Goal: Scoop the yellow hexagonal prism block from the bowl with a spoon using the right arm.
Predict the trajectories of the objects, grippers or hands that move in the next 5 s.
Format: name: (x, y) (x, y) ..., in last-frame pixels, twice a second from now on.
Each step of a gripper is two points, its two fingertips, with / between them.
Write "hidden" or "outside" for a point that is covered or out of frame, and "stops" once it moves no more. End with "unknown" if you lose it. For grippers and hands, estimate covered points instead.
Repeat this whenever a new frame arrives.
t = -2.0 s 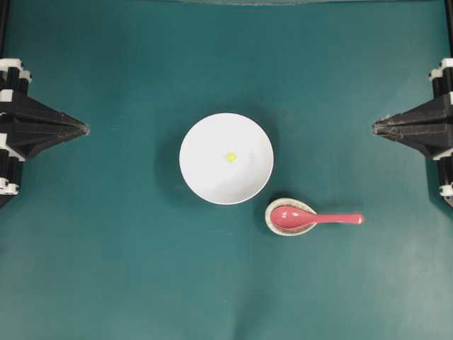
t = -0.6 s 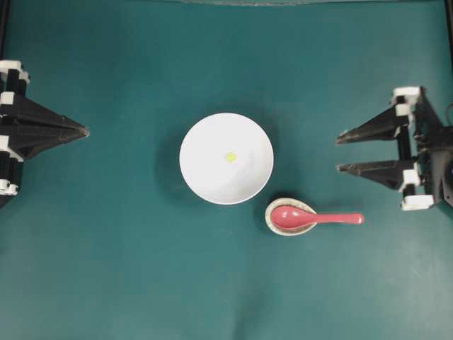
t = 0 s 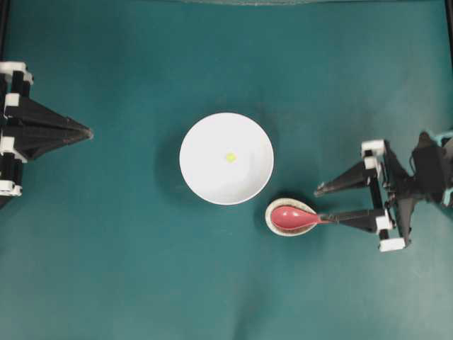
red spoon: (313, 217) (313, 217) (313, 217) (313, 217) (313, 217) (311, 212) (307, 202) (303, 192) (293, 173) (273, 159) (263, 154)
robot's left gripper: (85, 131)/(85, 138) (86, 132)/(86, 138) (86, 132)/(86, 138) (86, 132)/(86, 138) (86, 131)/(86, 138) (86, 131)/(86, 138) (86, 131)/(86, 138) (85, 131)/(85, 137) (87, 121)/(87, 127) stops
robot's right gripper: (329, 226)/(321, 183) (328, 241)/(322, 201) (333, 234)/(329, 195) (333, 236)/(329, 198) (333, 236)/(329, 198) (331, 229)/(329, 205) (332, 229)/(329, 204) (323, 205)/(321, 179) (313, 181)/(311, 155) (293, 164)/(291, 139) (275, 159)/(273, 135)

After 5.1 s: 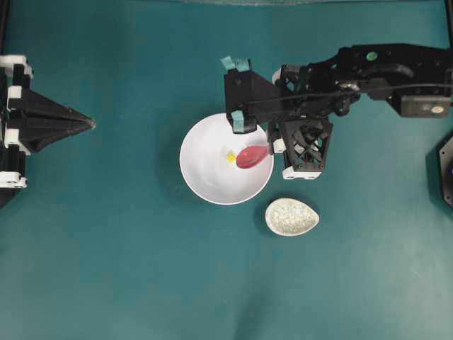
red spoon: (261, 153) (257, 154) (253, 155) (238, 150) (229, 151) (225, 151) (221, 150) (218, 150) (216, 149) (215, 139) (237, 120)
yellow hexagonal block: (231, 157) (228, 157) (225, 157) (208, 156) (198, 158) (195, 157) (193, 155) (191, 154) (189, 152) (188, 142) (204, 119)
robot's right gripper: (275, 158)/(273, 133) (274, 160)/(272, 136) (263, 159)/(261, 135) (246, 155)/(245, 131) (237, 156)/(236, 132) (233, 154)/(231, 130) (228, 157)/(226, 132) (226, 156)/(225, 132) (226, 155)/(224, 130) (229, 149)/(228, 123) (255, 134)/(256, 104)

